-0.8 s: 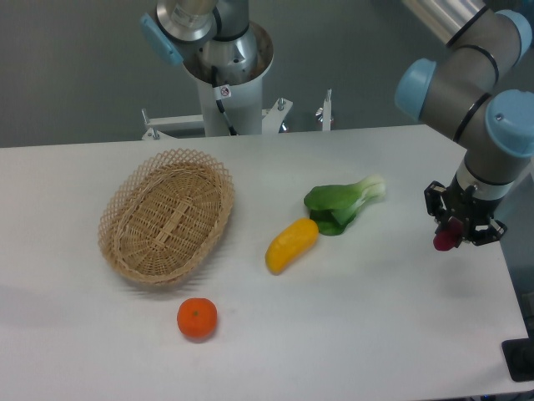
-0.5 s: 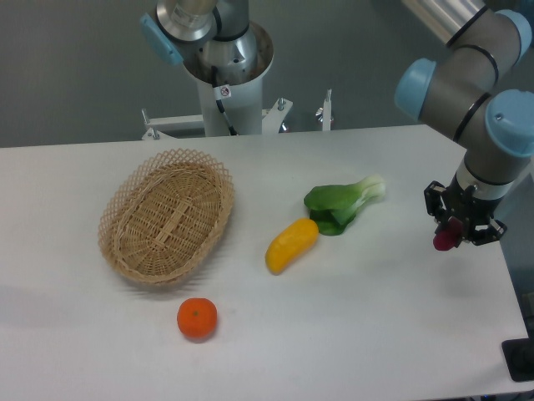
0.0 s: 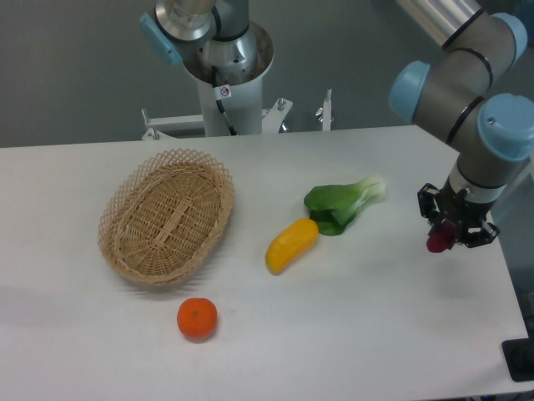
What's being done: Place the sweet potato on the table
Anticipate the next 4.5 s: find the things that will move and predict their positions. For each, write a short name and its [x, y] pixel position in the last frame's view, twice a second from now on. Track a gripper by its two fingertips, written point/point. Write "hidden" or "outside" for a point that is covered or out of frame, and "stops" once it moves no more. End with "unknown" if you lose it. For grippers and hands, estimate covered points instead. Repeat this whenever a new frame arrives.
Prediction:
purple sweet potato: [447, 231] [402, 256] [357, 274] [316, 286] [304, 291] [291, 296] [279, 300] stops
gripper: [445, 240]/[441, 237] [404, 261]/[399, 258] [349, 286]/[344, 283] [307, 296]/[302, 293] [284, 307]/[271, 297] [294, 317]/[258, 288] [350, 306]/[310, 278] [411, 280]/[369, 253] [458, 265]/[414, 237] [465, 260]/[421, 232]

